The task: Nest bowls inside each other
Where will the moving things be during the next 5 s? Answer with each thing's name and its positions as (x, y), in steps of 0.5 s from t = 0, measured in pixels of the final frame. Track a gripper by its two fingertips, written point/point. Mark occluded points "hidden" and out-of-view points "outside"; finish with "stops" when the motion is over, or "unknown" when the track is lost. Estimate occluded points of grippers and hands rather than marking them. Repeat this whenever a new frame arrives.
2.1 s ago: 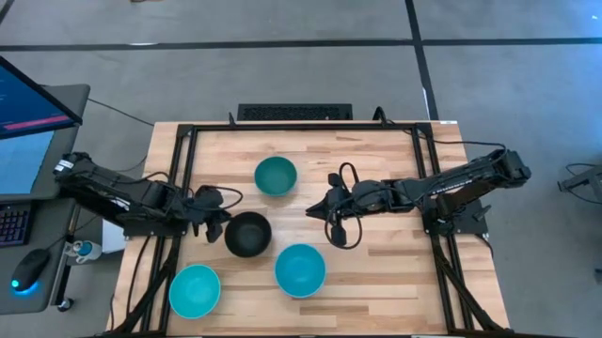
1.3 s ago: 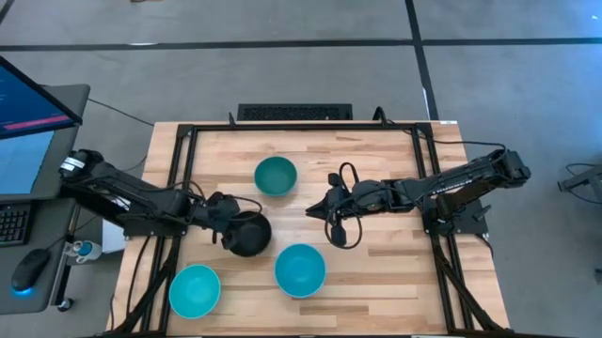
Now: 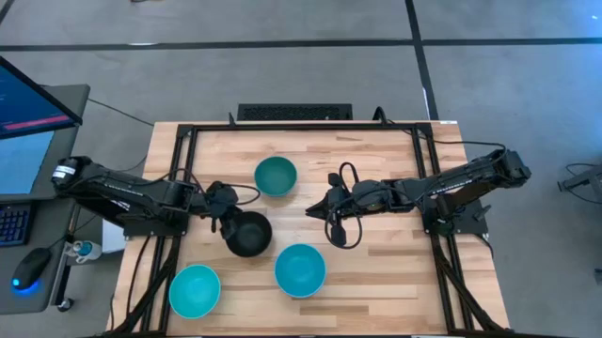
black bowl: (248, 234) (247, 231) (247, 231) (247, 231) (247, 231) (246, 231) (248, 235) (259, 233) (265, 242) (286, 248) (302, 256)
robot's left gripper: (242, 212)/(243, 214) (237, 215)/(238, 216) (238, 211)/(239, 212) (241, 217)/(241, 219) (236, 211)/(237, 216) (233, 211)/(235, 216) (242, 215)/(243, 215) (256, 209)/(256, 209) (261, 219)/(261, 219) (285, 222)/(285, 222) (300, 232)/(300, 232)
robot's right gripper: (306, 214)/(306, 211) (306, 214)/(306, 211) (307, 214)/(307, 211) (307, 214)/(307, 211) (307, 214)/(307, 211) (307, 214)/(307, 211) (307, 214)/(307, 211) (308, 212)/(308, 208) (318, 222)/(318, 218) (340, 217)/(340, 213) (349, 212)/(349, 208)

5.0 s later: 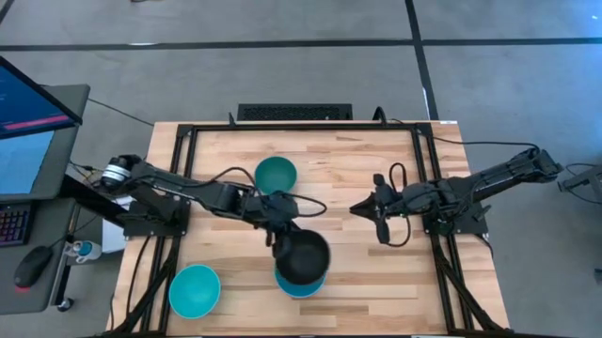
black bowl: (302, 256) (293, 279) (297, 270) (298, 270) (298, 269) (298, 269) (302, 273) stops
robot's left gripper: (300, 232)/(300, 232) (293, 249)/(293, 249) (293, 244)/(293, 244) (294, 238)/(295, 238) (294, 243)/(294, 243) (293, 243)/(293, 243) (297, 248)/(297, 250) (301, 245)/(303, 250) (290, 208)/(292, 213) (286, 187)/(288, 191) (283, 191)/(285, 195)

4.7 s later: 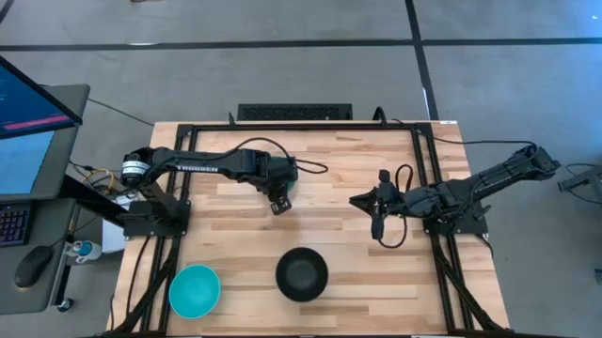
dark green bowl: (276, 176) (276, 176) (276, 176) (276, 177) (279, 184) (283, 194) (288, 204) (295, 223) (293, 245) (294, 257) (301, 263)
robot's left gripper: (280, 189)/(282, 193) (284, 189)/(286, 193) (283, 185)/(284, 189) (278, 195)/(279, 199) (281, 194)/(281, 197) (283, 199)/(283, 199) (284, 212)/(284, 212) (292, 246)/(292, 246) (288, 262)/(288, 262) (291, 281)/(291, 281) (304, 284)/(304, 284)

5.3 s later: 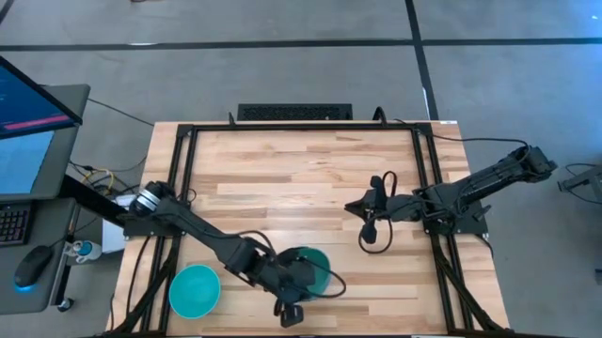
black bowl: (302, 274) (301, 270) (300, 268) hidden hidden hidden hidden hidden (300, 237) stops
dark green bowl: (306, 272) (302, 265) (299, 258) (300, 253) (301, 246) (301, 235) stops
robot's left gripper: (309, 295)/(309, 295) (306, 289)/(306, 289) (299, 281)/(299, 281) (298, 281)/(298, 281) (305, 271)/(305, 273) (306, 254)/(307, 260) (313, 238)/(313, 245) (267, 207)/(270, 213) (256, 209)/(260, 215) (226, 226)/(229, 231) (201, 228)/(203, 230)
robot's right gripper: (345, 209)/(345, 205) (344, 210)/(345, 207) (344, 210)/(345, 207) (344, 210)/(345, 207) (344, 210)/(345, 207) (344, 210)/(345, 207) (344, 210)/(345, 207) (344, 230)/(344, 226) (329, 237)/(329, 233) (322, 240)/(321, 235) (301, 254)/(300, 250)

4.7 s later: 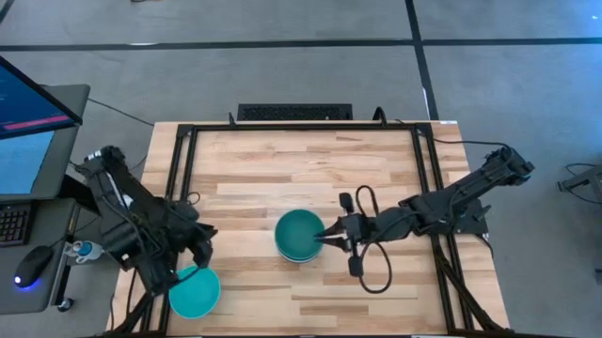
robot's left gripper: (214, 226)/(217, 230) (193, 232)/(196, 234) (174, 250)/(175, 254) (185, 260)/(185, 264) (194, 257)/(194, 261) (196, 262)/(196, 266) (197, 265)/(197, 269) (197, 258)/(197, 262) stops
robot's right gripper: (317, 240)/(316, 236) (283, 256)/(283, 251) (272, 244)/(271, 240) (272, 244)/(271, 240) (271, 241)/(271, 236) (271, 241)/(271, 236) (277, 243)/(277, 239) (281, 255)/(280, 251) (278, 251)/(277, 247) stops

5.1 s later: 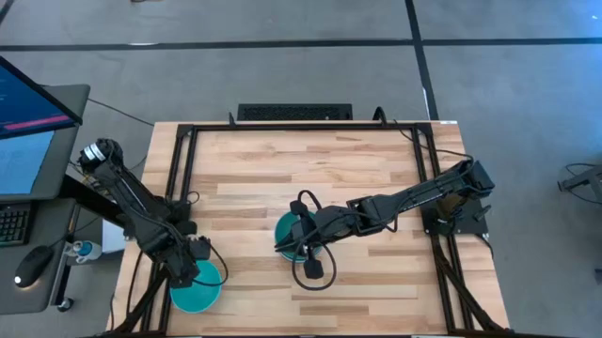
turquoise bowl: (196, 286) (198, 286) (215, 281) (237, 269) (261, 251) (285, 233) (295, 215) (291, 226) (292, 225) (295, 233) (298, 229)
robot's left gripper: (194, 258)/(194, 262) (199, 261)/(199, 261) (210, 259)/(210, 259) (230, 241)/(230, 241) (247, 214)/(247, 214) (272, 209)/(272, 209) (282, 195)/(282, 195) (280, 202)/(280, 202) (283, 202)/(283, 202) (288, 208)/(288, 208) (289, 206)/(289, 206)
robot's right gripper: (277, 251)/(276, 247) (276, 251)/(275, 247) (293, 261)/(292, 257) (311, 246)/(310, 242) (324, 240)/(323, 236) (343, 227)/(342, 223) (343, 221)/(342, 217) stops

